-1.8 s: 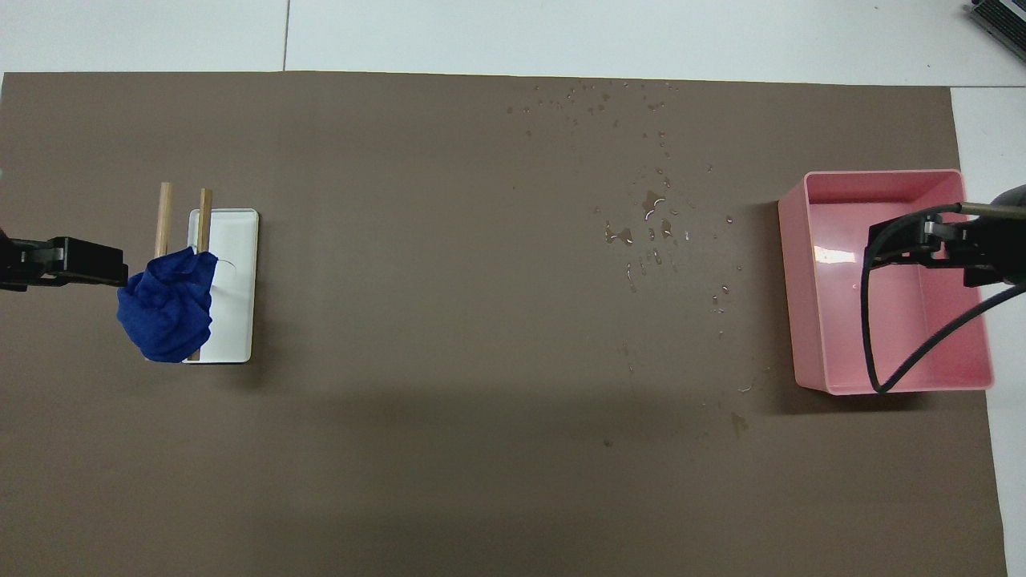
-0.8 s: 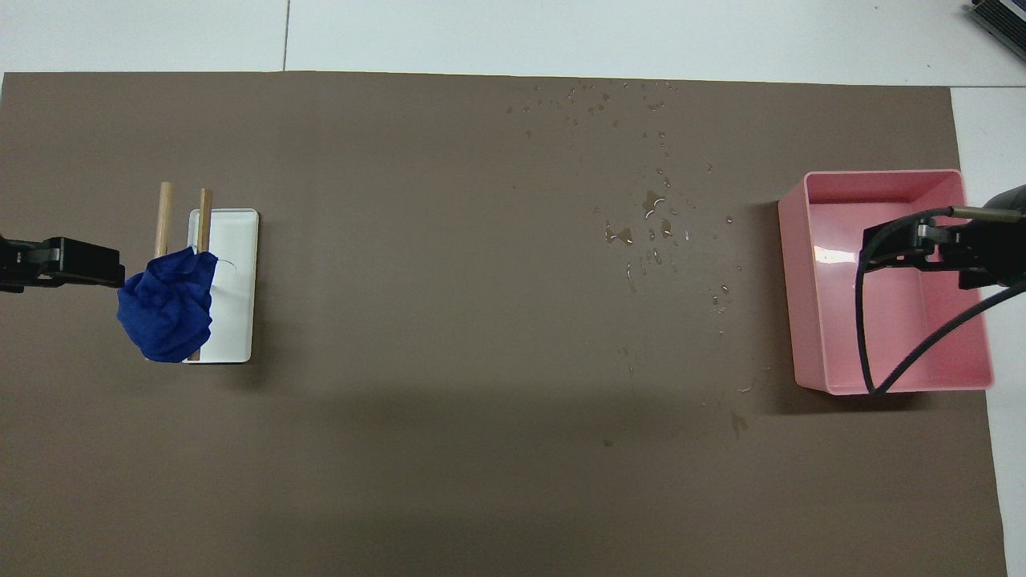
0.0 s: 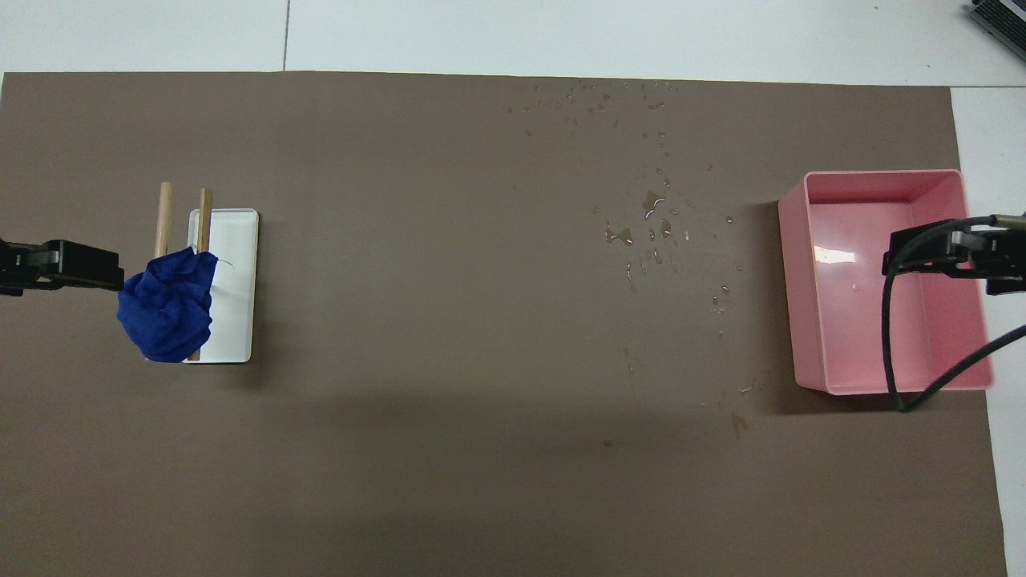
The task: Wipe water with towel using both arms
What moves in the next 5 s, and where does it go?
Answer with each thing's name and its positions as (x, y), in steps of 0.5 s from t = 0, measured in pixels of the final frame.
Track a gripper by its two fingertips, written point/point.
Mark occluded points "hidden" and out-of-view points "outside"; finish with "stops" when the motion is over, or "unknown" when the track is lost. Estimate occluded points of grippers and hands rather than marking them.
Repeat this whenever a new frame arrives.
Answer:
blue towel: (167, 305) (167, 305) (167, 305) (167, 305) (167, 305) (167, 305) (169, 306) (178, 306) (190, 308) (241, 311) (388, 340)
robot's left gripper: (113, 278)/(17, 284) (111, 278)/(15, 284) (104, 279)/(9, 287) (87, 273)/outside (97, 291)/(19, 299) (143, 294)/(78, 322) (173, 285)/(122, 323) (170, 301)/(157, 310) (168, 295)/(158, 305) (232, 295)/(225, 309) (408, 340)/(403, 356)
robot's right gripper: (988, 282)/(890, 265) (994, 302)/(894, 285) (985, 321)/(886, 304) (984, 325)/(886, 308) (985, 325)/(886, 308) (982, 311)/(884, 295) (976, 303)/(878, 287) (969, 290)/(874, 275) (967, 261)/(874, 244) (911, 272)/(830, 237) (753, 267)/(705, 193)

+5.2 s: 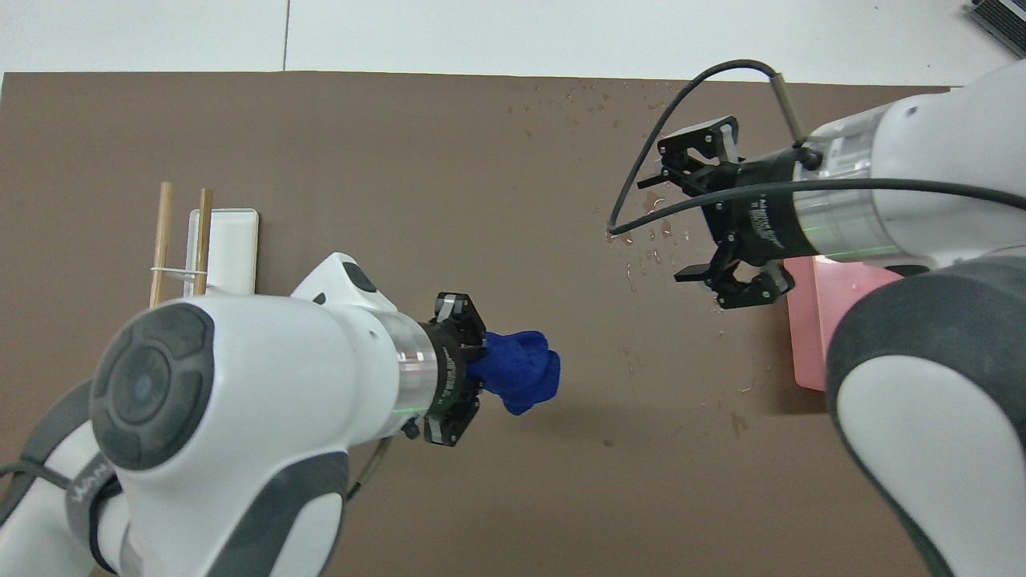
blue towel: (518, 369) (624, 343) (622, 327) (620, 321) (620, 317) (618, 311) (609, 304) (610, 287) (674, 223) (736, 170) (744, 152)
robot's left gripper: (491, 352)/(490, 370) (598, 320)/(604, 339) (592, 305)/(598, 323) (592, 297)/(598, 315) (593, 294)/(599, 312) (591, 288)/(598, 307) (575, 267)/(593, 311) (487, 250)/(503, 340) (350, 273)/(320, 354) (244, 320)/(168, 365) (205, 326)/(121, 355)
robot's right gripper: (684, 269)/(649, 186) (625, 314)/(597, 229) (680, 316)/(651, 225) (674, 344)/(644, 255) (653, 349)/(628, 261) (624, 328)/(614, 290) (620, 315)/(615, 297) (631, 291)/(627, 275) (703, 214)/(699, 200) (763, 155)/(756, 146) (763, 122)/(755, 116)

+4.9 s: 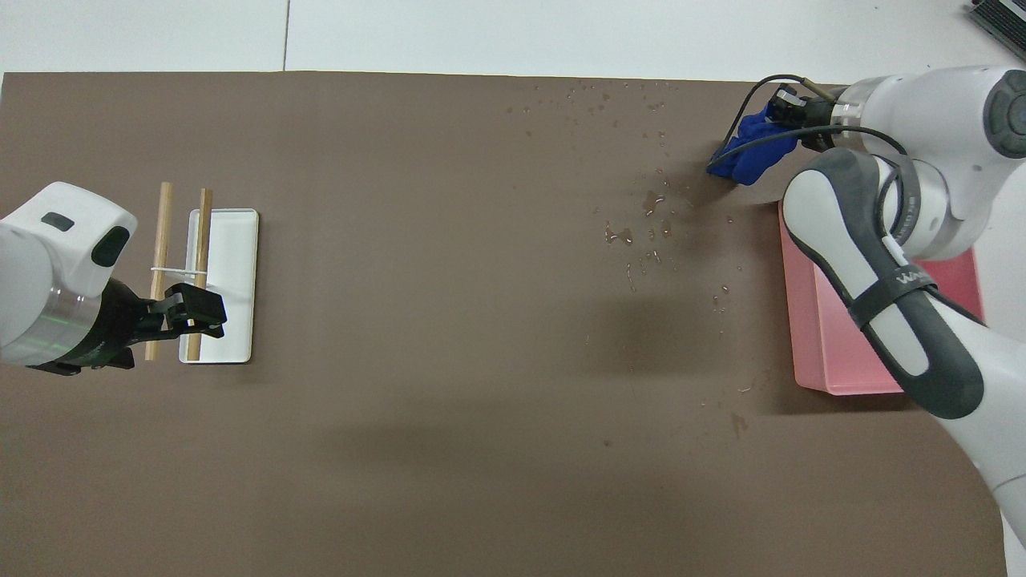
blue towel: (755, 147) (710, 166) (680, 196) (644, 226) (609, 252) (618, 231) (647, 183) (693, 146) (761, 159) (869, 261) (899, 332)
robot's left gripper: (214, 327)/(131, 356) (128, 329)/(44, 332) (116, 335)/(32, 321) (110, 337)/(27, 319) (109, 328)/(25, 311) (129, 312)/(44, 298) (127, 303)/(44, 294) (137, 297)/(57, 289) (151, 295)/(73, 287) (158, 296)/(83, 289) (160, 280)/(84, 272)
robot's right gripper: (774, 126)/(767, 119) (703, 164)/(694, 161) (670, 198)/(662, 196) (627, 234)/(618, 232) (592, 256)/(584, 255) (601, 225)/(593, 223) (653, 151)/(645, 148) (702, 95)/(694, 91) (807, 154)/(796, 149) (957, 264)/(945, 262) (907, 318)/(896, 317)

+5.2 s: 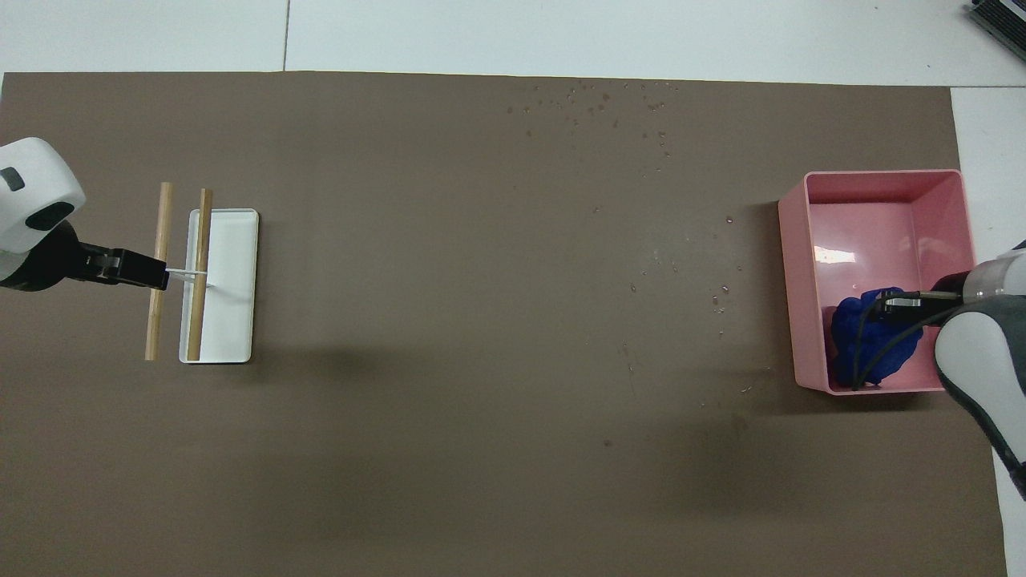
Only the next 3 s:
blue towel: (874, 337) (846, 338) stops
robot's right gripper: (887, 317)/(872, 314) (948, 303)/(883, 297) (969, 262)/(884, 254) (999, 266)/(909, 242) (1005, 283)/(913, 270) (986, 281)/(896, 265) (986, 273)/(896, 257)

